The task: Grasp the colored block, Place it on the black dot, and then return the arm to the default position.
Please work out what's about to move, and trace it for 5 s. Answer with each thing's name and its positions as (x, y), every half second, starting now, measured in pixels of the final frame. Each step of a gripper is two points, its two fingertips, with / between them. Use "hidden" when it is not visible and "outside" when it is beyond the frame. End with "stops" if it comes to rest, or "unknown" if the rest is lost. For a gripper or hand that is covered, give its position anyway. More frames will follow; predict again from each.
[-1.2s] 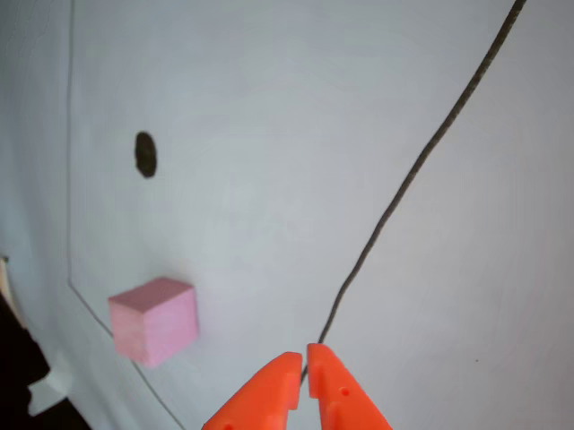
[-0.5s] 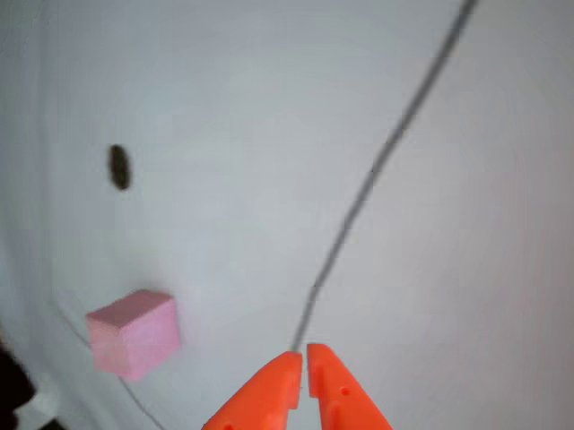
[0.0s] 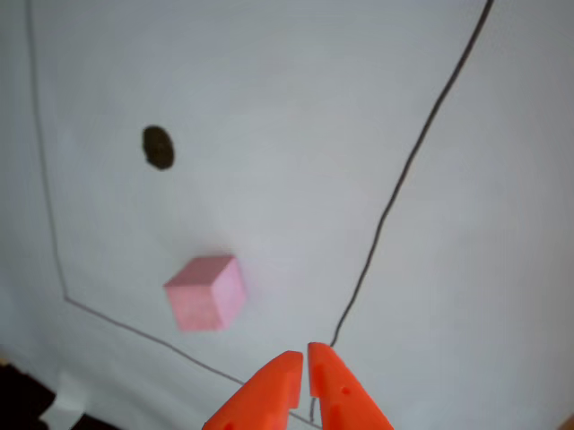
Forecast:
pink foam block: (205, 293) (218, 300) (258, 285) (267, 273) (244, 278) (203, 307) (178, 348) (229, 363) (266, 367) stops
orange two-finger gripper: (298, 352)/(315, 343) (298, 352)/(315, 343) (298, 352)/(315, 343) (261, 350)/(315, 343) (117, 350)/(315, 343) (62, 361)/(315, 345) (72, 359)/(315, 345) (160, 349)/(315, 345) (214, 344)/(315, 345) stops

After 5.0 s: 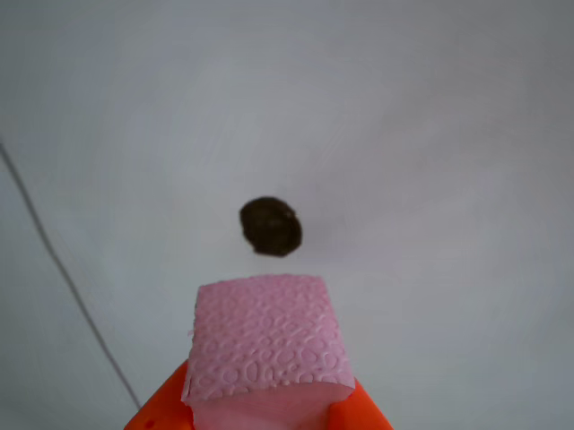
pink foam block: (266, 367) (266, 367) (266, 367) (266, 367) (269, 336) (276, 259) (284, 181) (305, 149) (310, 185) (216, 201) (123, 194)
orange two-finger gripper: (216, 344)/(315, 345) (216, 344)/(315, 345) (216, 344)/(315, 345) (216, 344)/(315, 345) (211, 344)/(315, 345) (198, 344)/(314, 345) (185, 345)/(314, 345) (224, 348)/(312, 345) (293, 354)/(310, 345) stops

